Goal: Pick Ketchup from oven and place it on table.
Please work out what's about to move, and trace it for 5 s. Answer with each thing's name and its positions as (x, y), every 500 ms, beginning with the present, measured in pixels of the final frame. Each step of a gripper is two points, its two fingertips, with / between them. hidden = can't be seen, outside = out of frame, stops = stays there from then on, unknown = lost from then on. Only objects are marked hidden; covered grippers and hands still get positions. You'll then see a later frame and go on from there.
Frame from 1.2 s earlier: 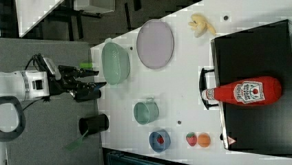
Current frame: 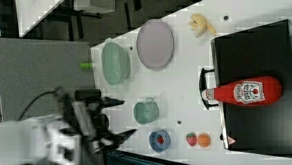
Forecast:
red ketchup bottle: (245, 92) (245, 92) (246, 92) (248, 94) (250, 96) (221, 91) (162, 81) (104, 70) (98, 82) (127, 86) (157, 89)
black robot gripper: (125, 102)/(136, 130) (174, 90)/(183, 120) (221, 79)/(226, 112) (233, 80)/(236, 110) (245, 82)/(246, 108) (220, 78)/(223, 102) (161, 69)/(170, 91) (102, 61)/(116, 80) (99, 75)/(110, 86) (127, 80)/(137, 92) (155, 86)/(163, 98)

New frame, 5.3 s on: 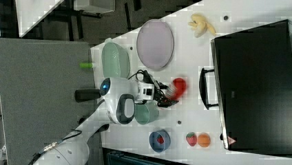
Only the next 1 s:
red ketchup bottle: (173, 92) (176, 94) (178, 95)
black robot gripper: (171, 88)/(178, 101) (129, 86)/(138, 102) (87, 84)/(98, 103)

